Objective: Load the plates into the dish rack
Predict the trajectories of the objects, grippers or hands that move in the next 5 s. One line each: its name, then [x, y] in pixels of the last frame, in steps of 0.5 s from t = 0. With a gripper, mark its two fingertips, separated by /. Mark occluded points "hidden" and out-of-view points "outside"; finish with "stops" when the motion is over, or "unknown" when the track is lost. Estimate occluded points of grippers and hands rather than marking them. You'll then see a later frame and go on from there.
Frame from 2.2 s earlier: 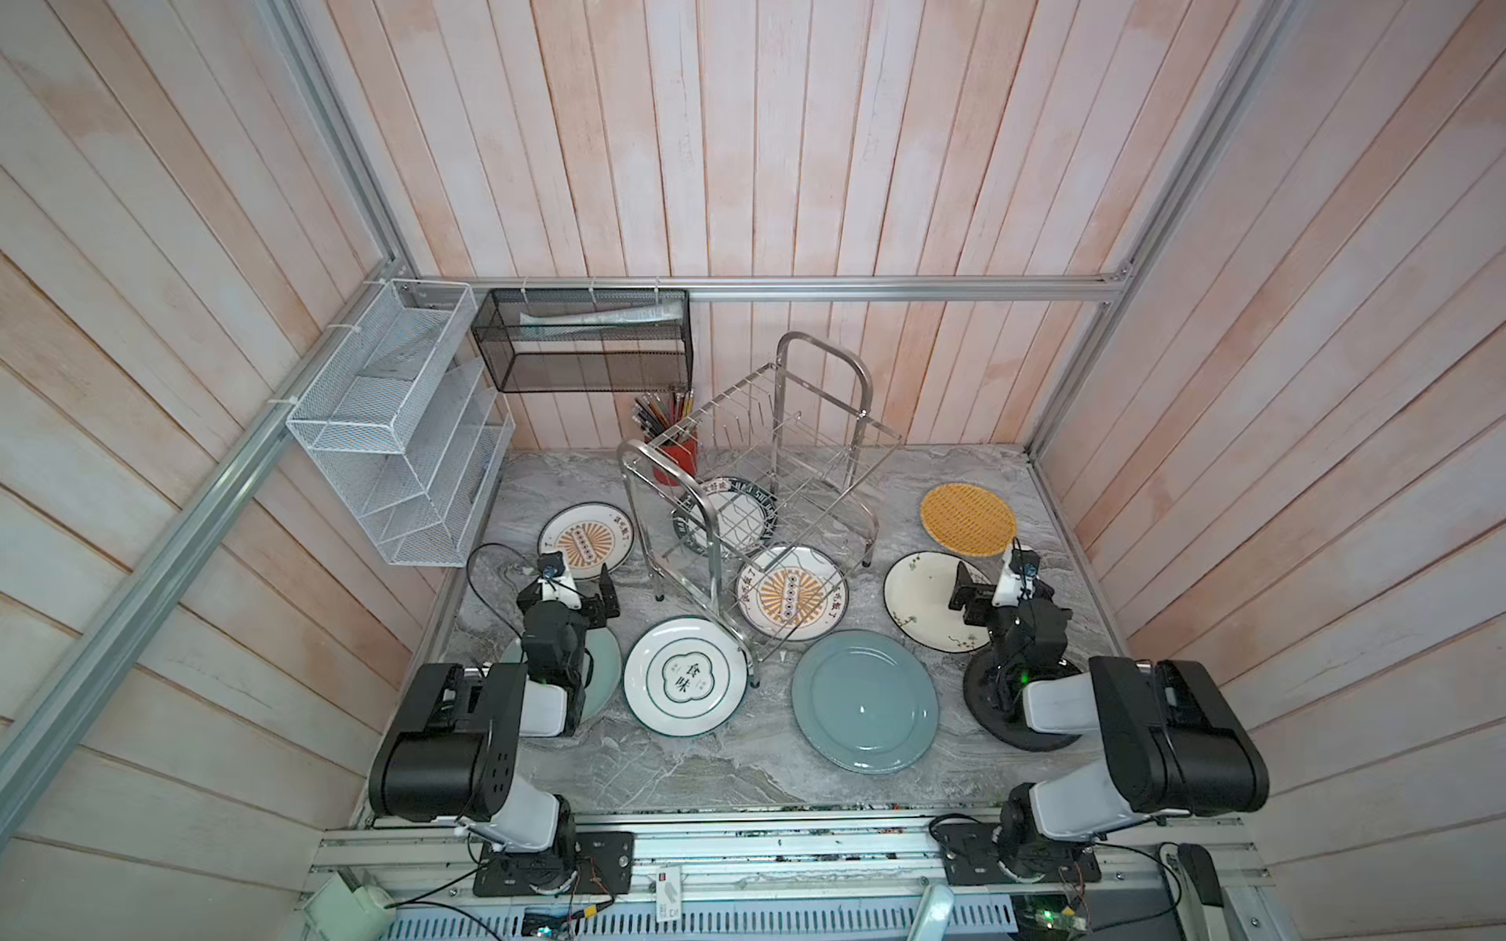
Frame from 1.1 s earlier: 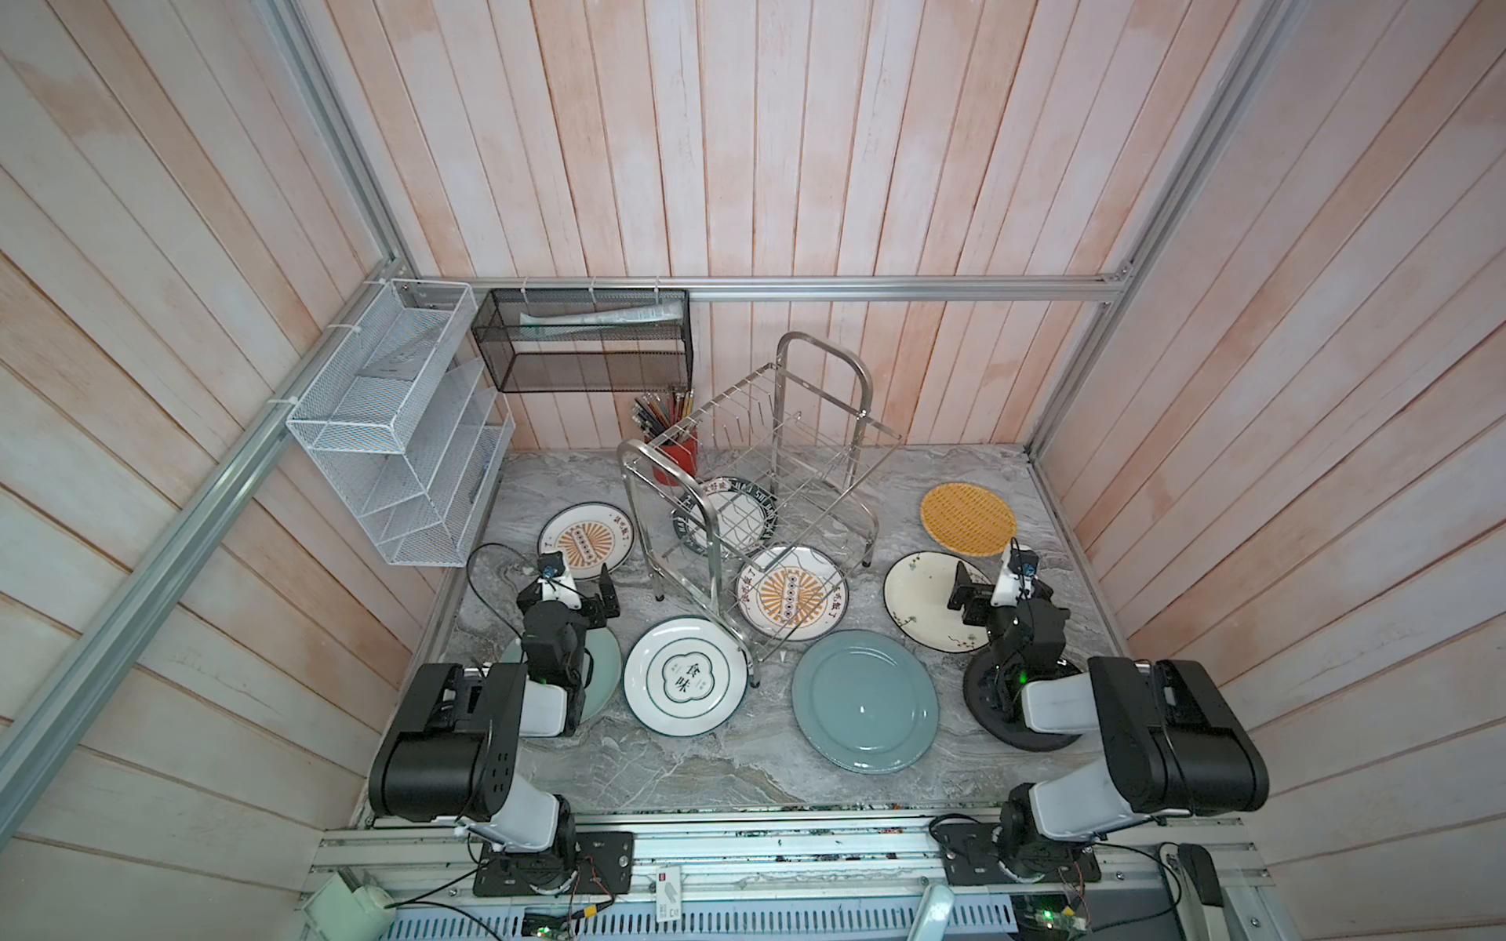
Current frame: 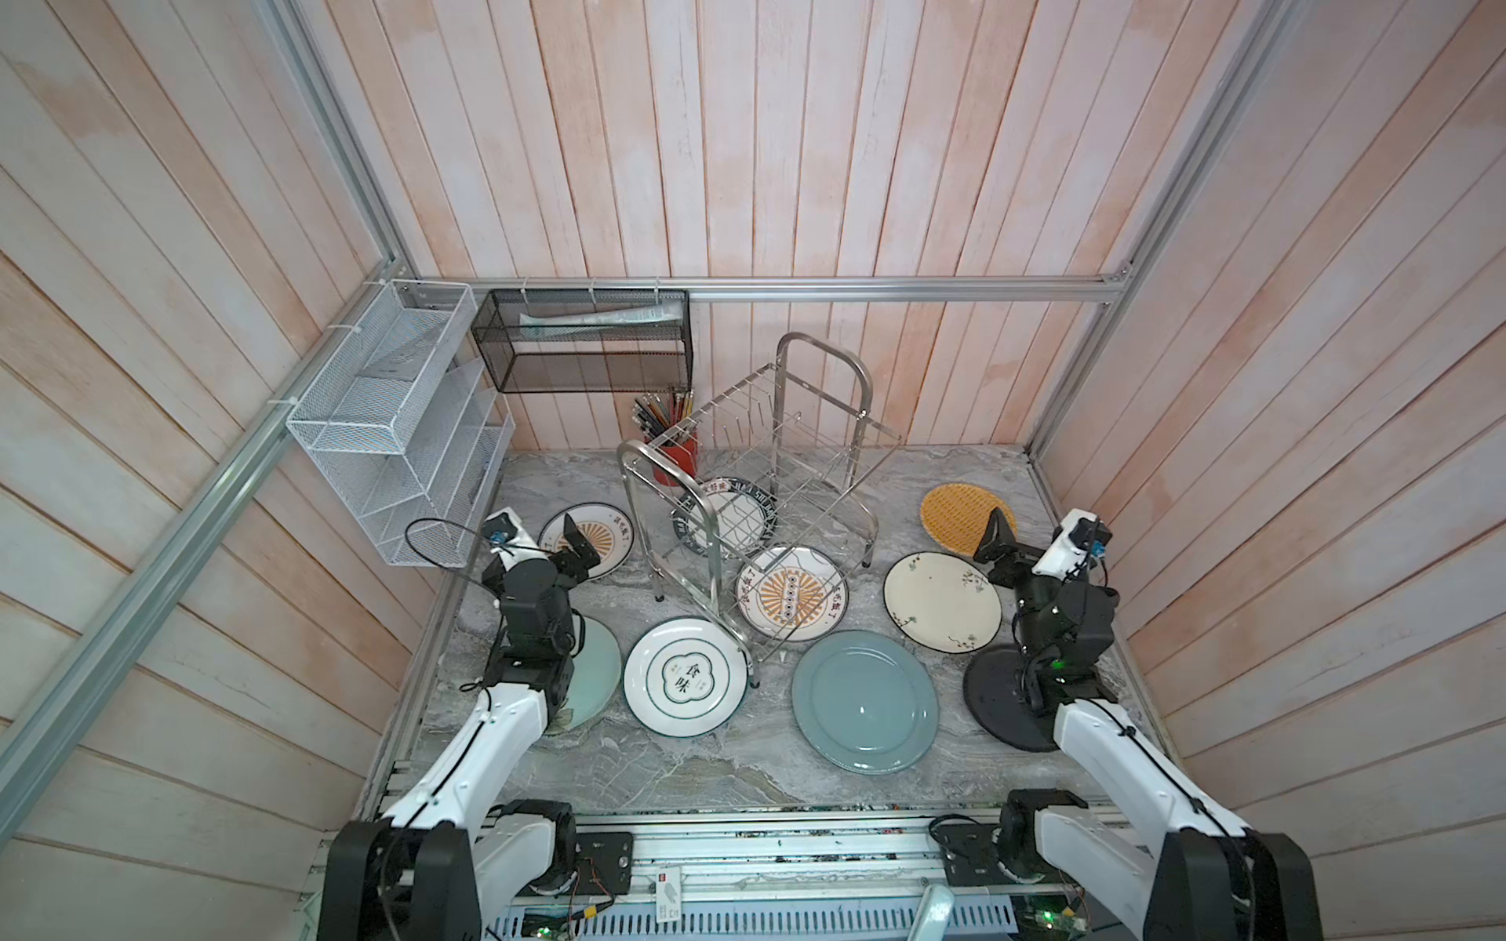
chrome wire dish rack: [760, 487] [760, 487] [760, 487] [760, 487] [765, 486] [771, 485] [780, 486] stops
mint green flower plate: [560, 670] [560, 670] [560, 670] [560, 670] [556, 670] [551, 670] [544, 670] [530, 671] [515, 675] stops
white plate with thin dark rings: [685, 675] [685, 675] [685, 675] [685, 675] [682, 675] [680, 675] [673, 675] [658, 676] [640, 682] stops
robot's left gripper: [510, 546]/[568, 518] [592, 615]/[634, 588] [692, 674]/[749, 660] [706, 649]/[761, 621] [688, 641]/[740, 609] [680, 634]/[733, 604] [671, 623]/[724, 597] [664, 601]/[716, 580] [649, 589]/[701, 568] [596, 602]/[647, 581] [567, 599]/[589, 557]
robot's right gripper: [998, 510]/[1055, 526] [935, 538]/[974, 549] [866, 527]/[915, 528] [851, 517]/[902, 512] [856, 510]/[907, 507] [869, 514]/[918, 517] [888, 536]/[936, 545] [912, 543]/[958, 558] [915, 547]/[959, 560] [911, 556]/[952, 557] [858, 606]/[887, 585]

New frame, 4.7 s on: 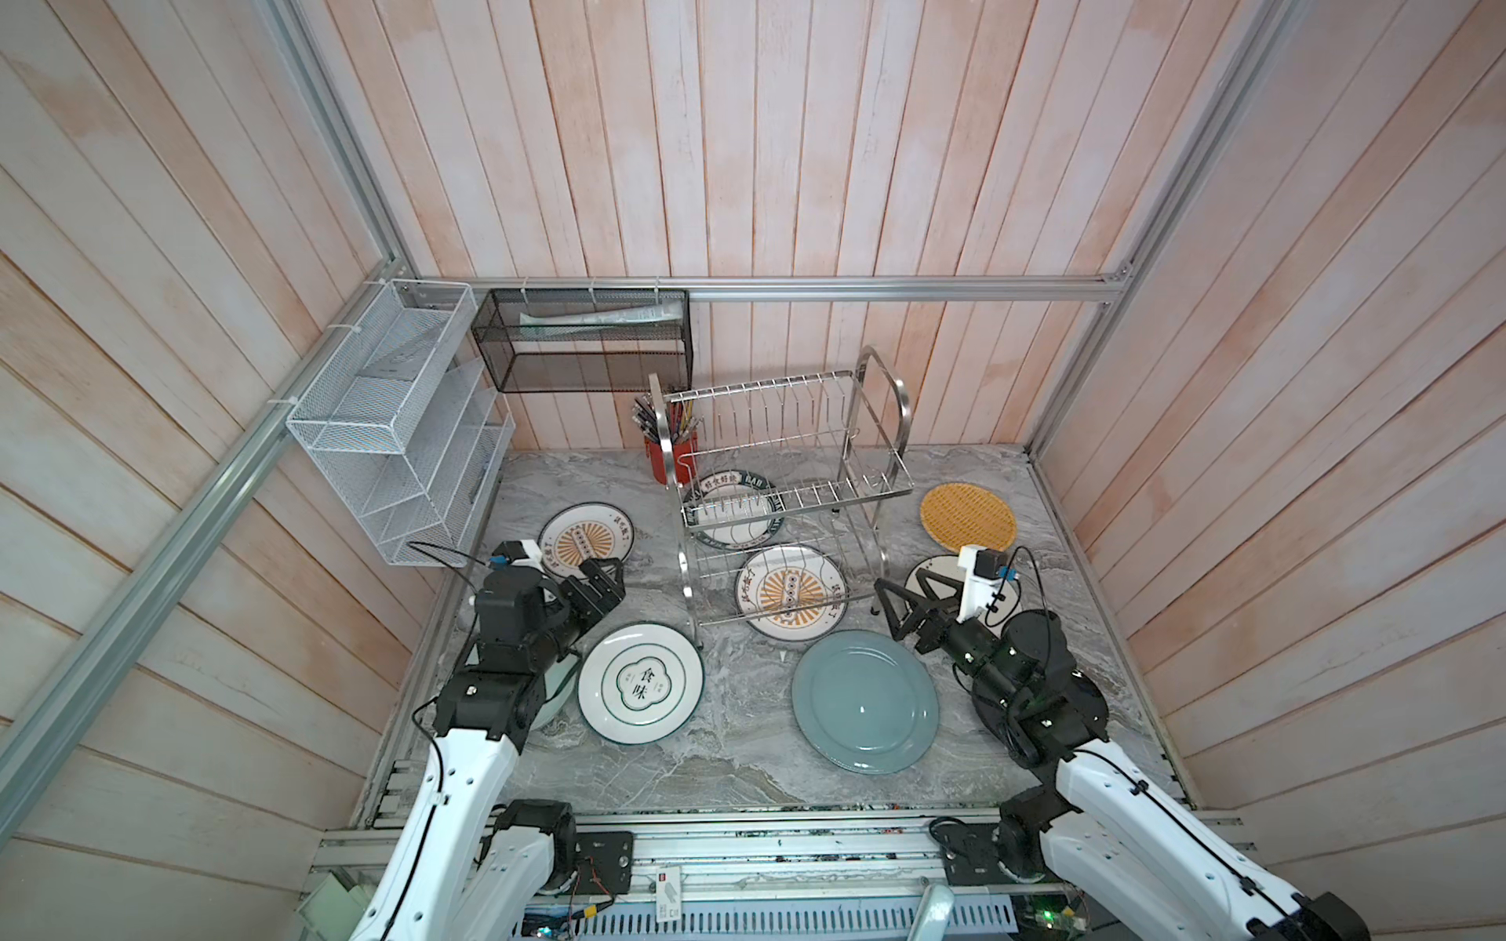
white plate with orange sunburst: [586, 539] [586, 539] [586, 539] [587, 538] [589, 537] [581, 525] [615, 561] [697, 616] [760, 621] stops
robot's left gripper: [578, 599]/[619, 563] [574, 606]/[589, 566] [576, 588]/[585, 558] [575, 575]/[580, 554] [575, 561]/[576, 559] [561, 552]/[561, 550] [582, 610]/[583, 608] [654, 661]/[655, 660] [714, 650]/[715, 649] [718, 638]/[719, 637] [719, 634]/[720, 633]
robot's right gripper: [880, 582]/[916, 571] [840, 619]/[866, 593] [832, 625]/[856, 595] [829, 627]/[853, 596] [835, 622]/[862, 590] [835, 621]/[864, 590] [843, 592]/[877, 570] [822, 606]/[849, 587] [809, 613]/[828, 604] stops

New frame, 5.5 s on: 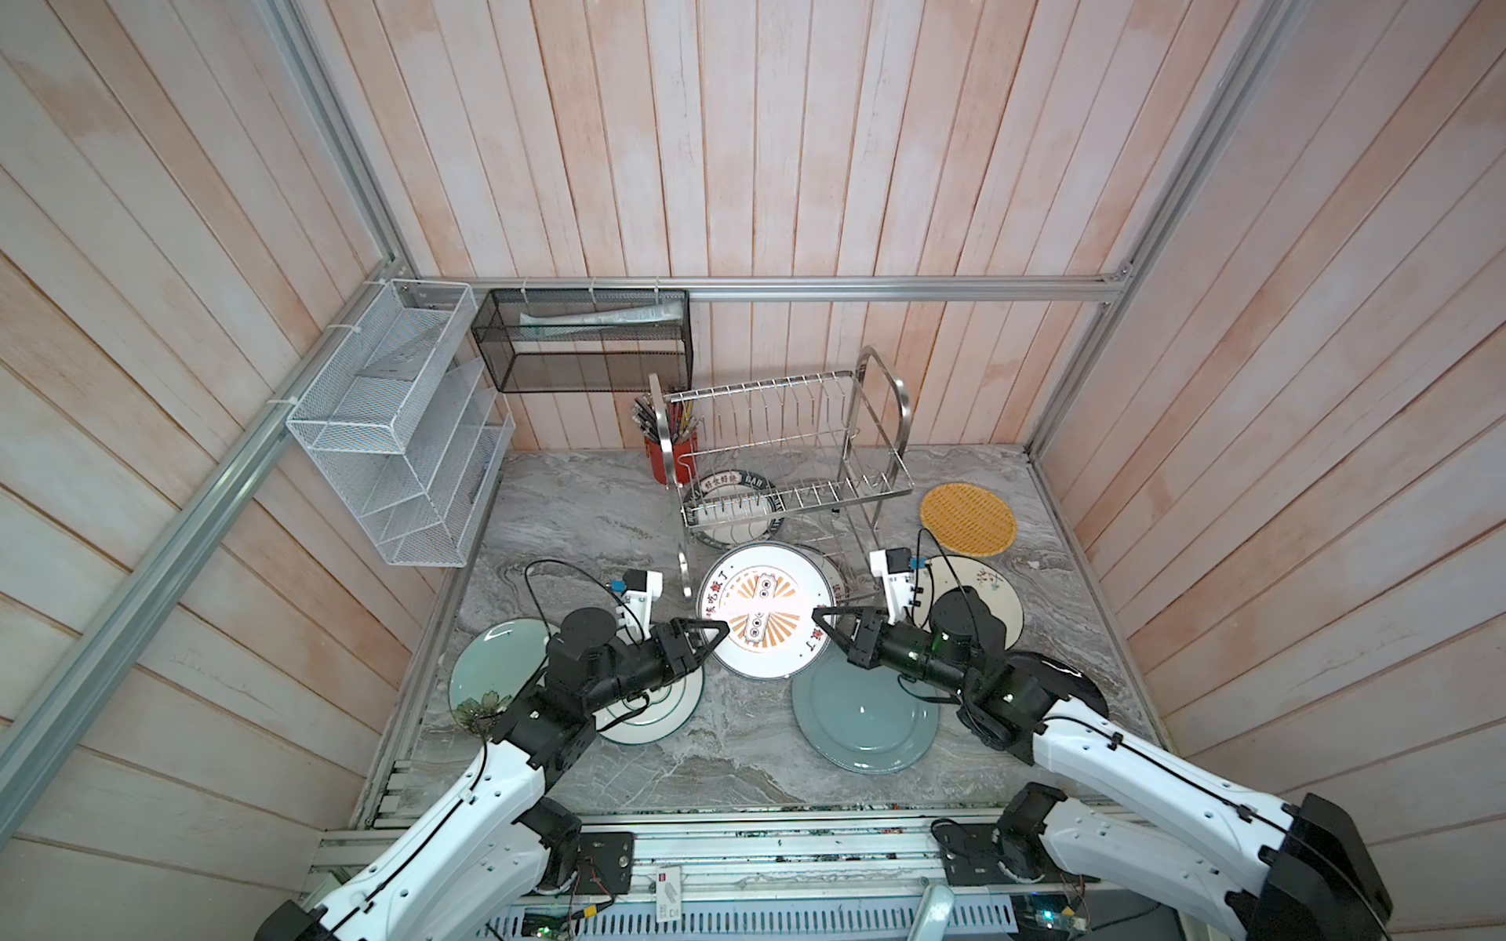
white plate with orange sunburst: [765, 612] [811, 492] [856, 372] [864, 368] [854, 386] [852, 395] [852, 402] [852, 401] [852, 403] [854, 412] [856, 414]
robot's left gripper: [715, 636]/[728, 628] [650, 612]/[685, 621] [579, 608]/[634, 611] [581, 608]/[640, 617] stops
robot's right gripper: [814, 611]/[815, 611] [884, 565]/[885, 564] [906, 394]/[907, 394] [902, 374]/[903, 374] [886, 389]/[888, 389] [882, 396]/[883, 396] [882, 401]/[883, 401] [880, 394]/[881, 394] [883, 401]/[884, 401] [873, 421]/[883, 420] [860, 418]/[888, 414]

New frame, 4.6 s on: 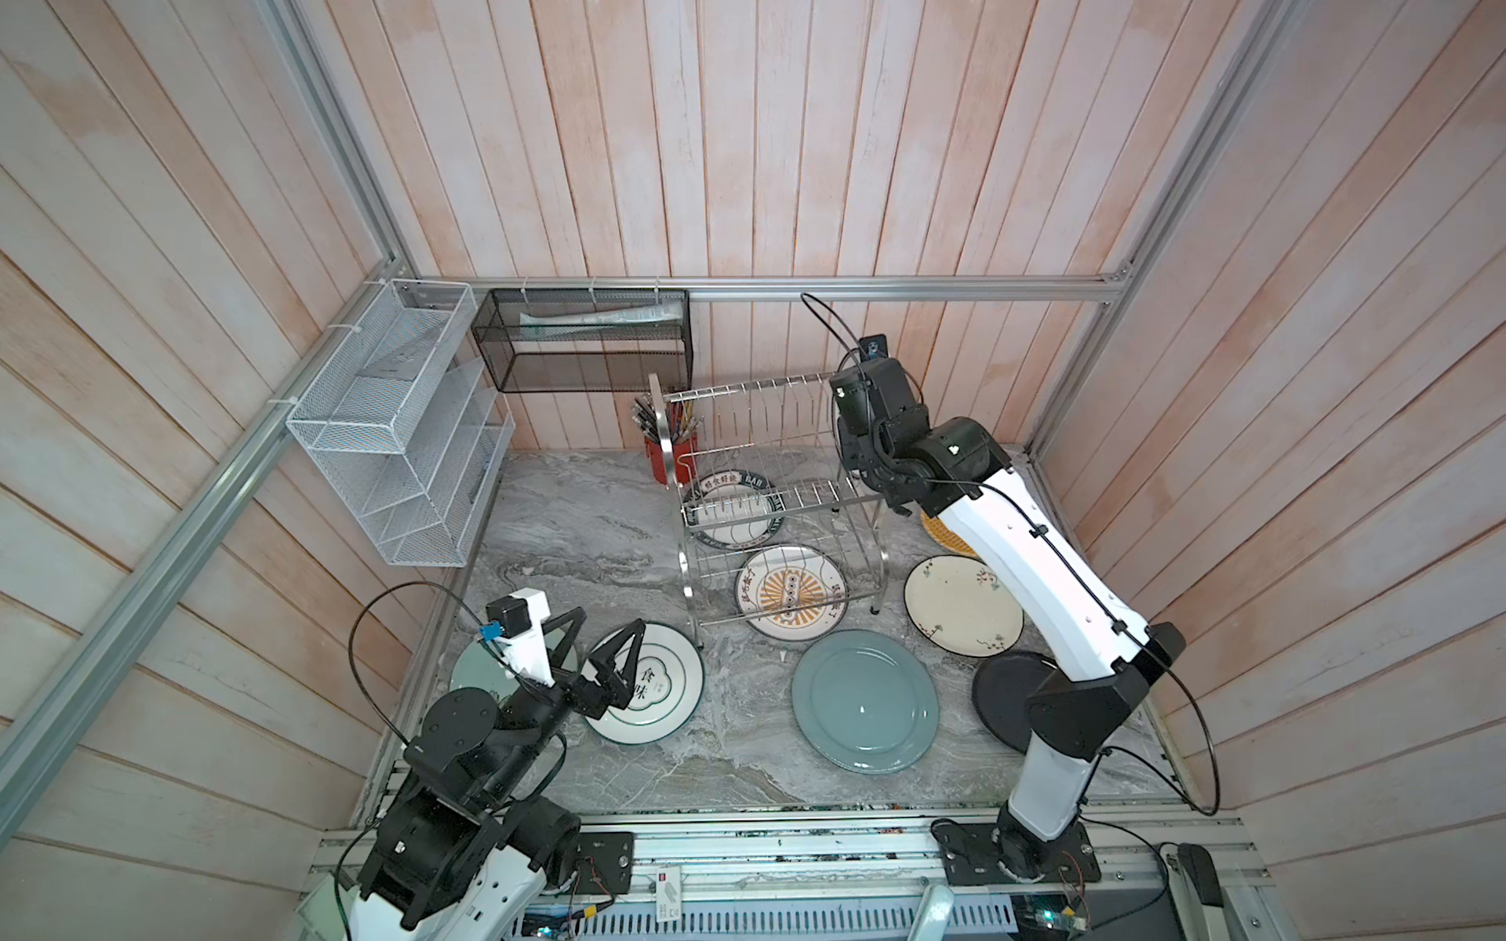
robot's left gripper: [585, 611]/[643, 624] [585, 610]/[642, 623] [585, 610]/[642, 623] [585, 610]/[643, 622] [587, 609]/[644, 621] [587, 609]/[644, 621] [591, 609]/[648, 619] [589, 665]/[635, 634] [567, 710]/[590, 657] [555, 734]/[567, 673] [561, 741]/[565, 679]
robot's right gripper: [872, 421]/[885, 420] [861, 417]/[889, 412] [871, 412]/[888, 409] [874, 417]/[885, 414] [872, 415]/[895, 409] [859, 402]/[912, 389] [866, 409]/[933, 396] [871, 508]/[931, 493] [850, 581]/[896, 561] [800, 640]/[835, 608] [796, 642]/[831, 611]

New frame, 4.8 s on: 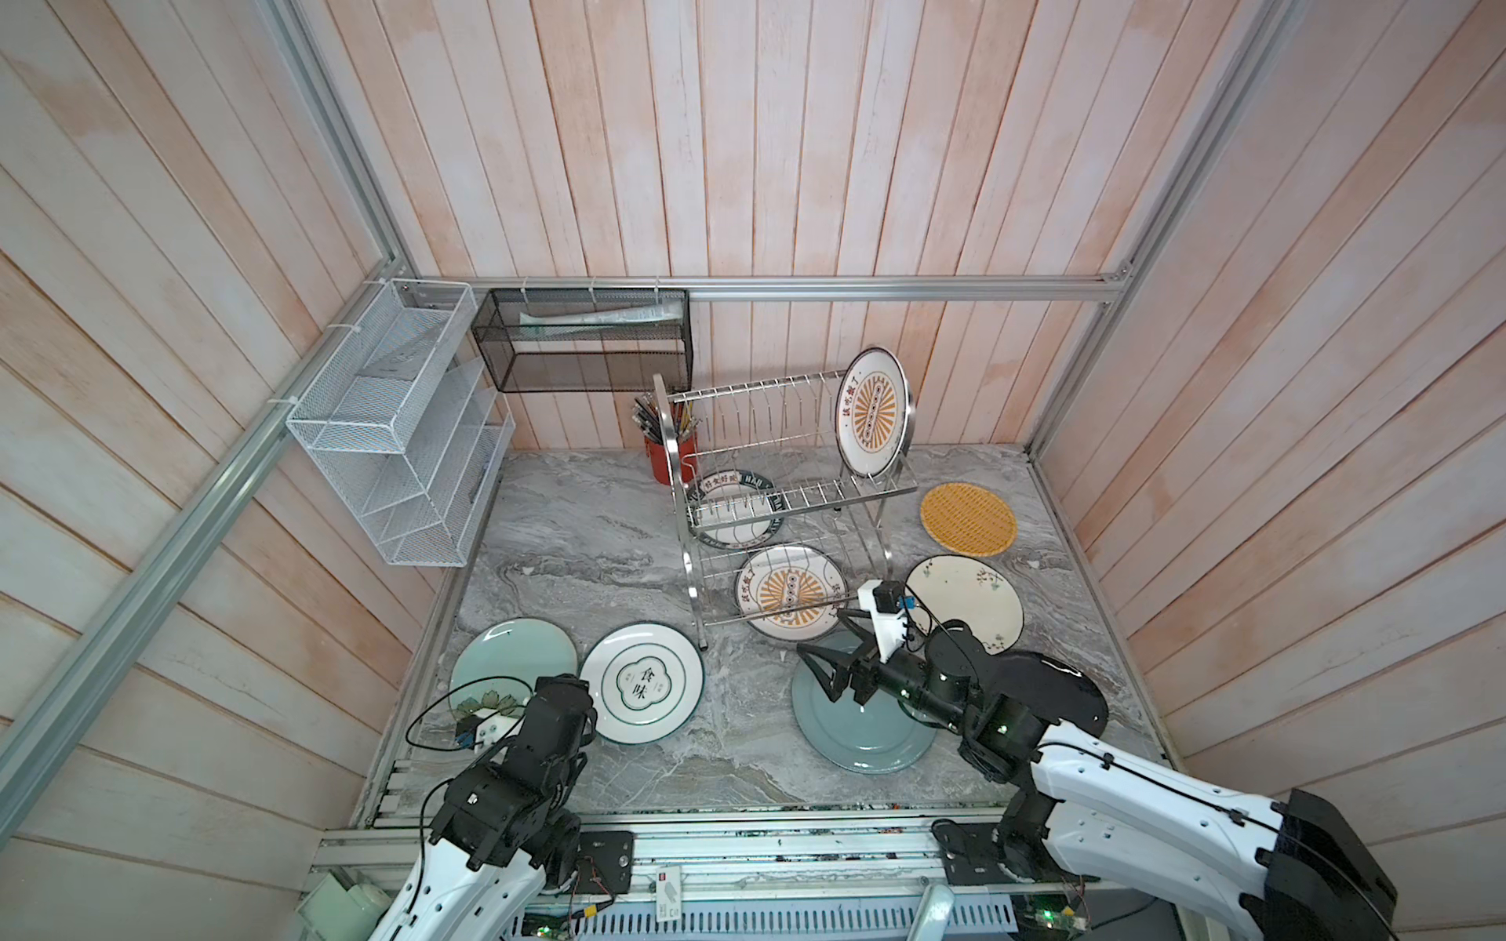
mint green flower plate: [515, 675] [515, 675] [513, 670] [518, 658] [523, 645] [539, 635] [558, 626] [568, 608] [573, 592] stops
robot's left gripper: [559, 741]/[569, 678] [567, 733]/[563, 674] [561, 703]/[547, 666] [553, 689]/[548, 679] [547, 682]/[547, 680] [542, 683]/[542, 681] [542, 674]/[542, 672] [545, 650]/[546, 648] [554, 638]/[554, 630] [552, 639]/[554, 617] [558, 624]/[559, 615]

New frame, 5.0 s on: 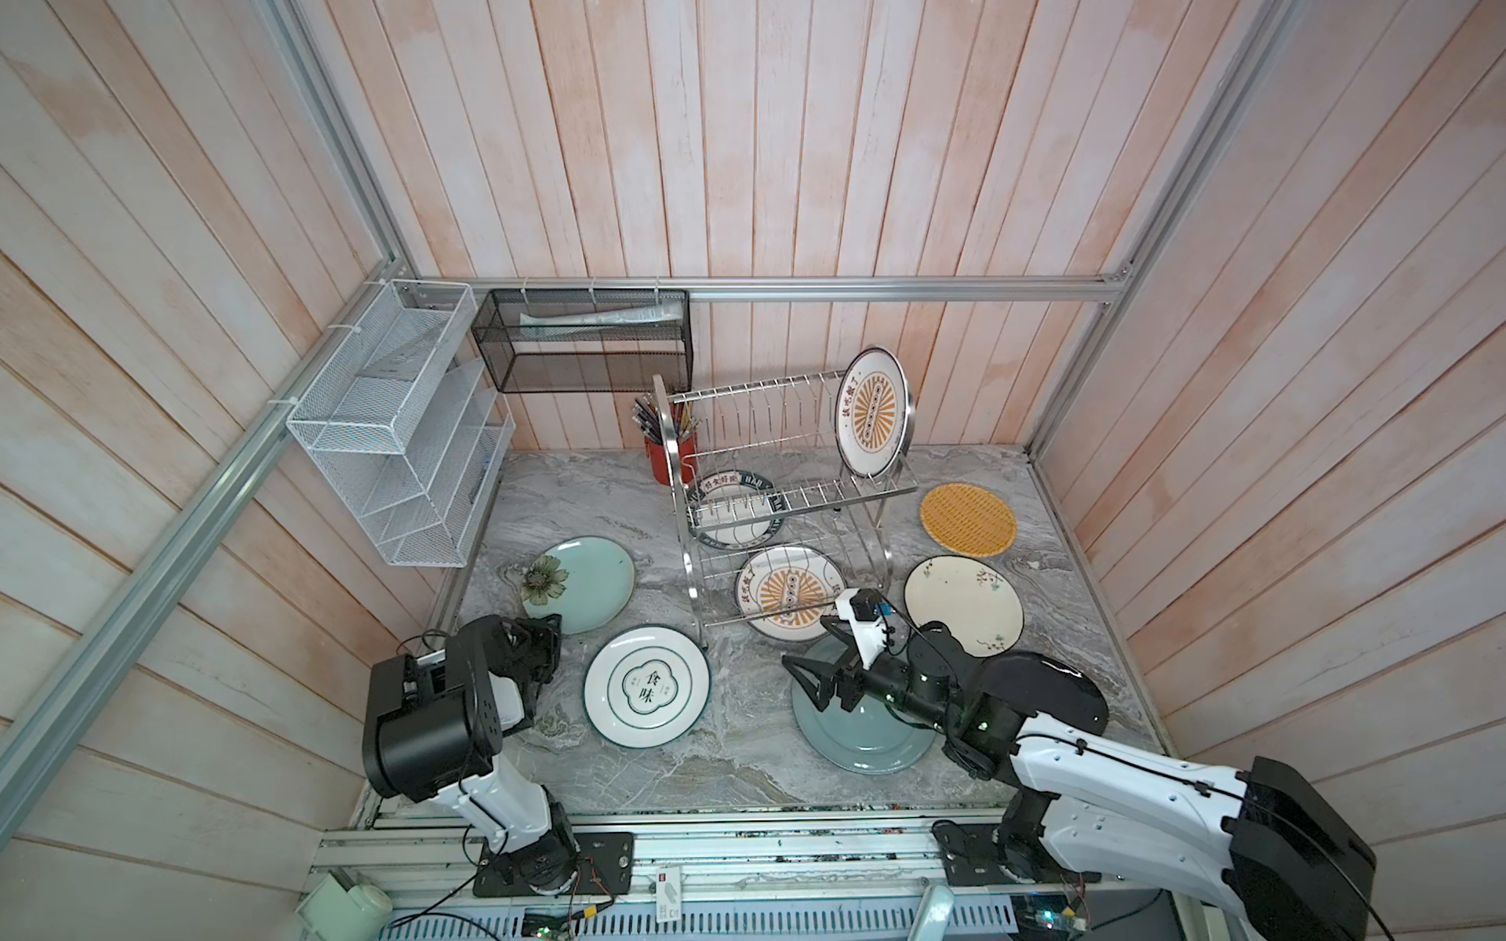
mint green flower plate: [579, 586] [574, 575] [593, 577] [650, 600] [722, 623] [768, 631] [784, 628] [792, 633] [814, 628] [820, 560] [814, 485]
robot's left gripper: [558, 624]/[559, 615] [554, 615]/[554, 613] [545, 619]/[545, 617] [603, 634]/[604, 632] [666, 646]/[667, 645] [716, 641]/[717, 639] [728, 636]/[730, 635] [730, 631]/[731, 630] [669, 590]/[708, 594] [623, 592]/[676, 610] [590, 610]/[646, 630]
robot's right gripper: [783, 656]/[817, 620] [787, 650]/[822, 614] [794, 639]/[834, 607] [814, 598]/[849, 578] [805, 608]/[831, 586] [812, 606]/[838, 598] [826, 616]/[834, 614] [835, 613]/[836, 613] [873, 616]/[876, 616] [882, 568]/[884, 567] [890, 407]/[893, 406]

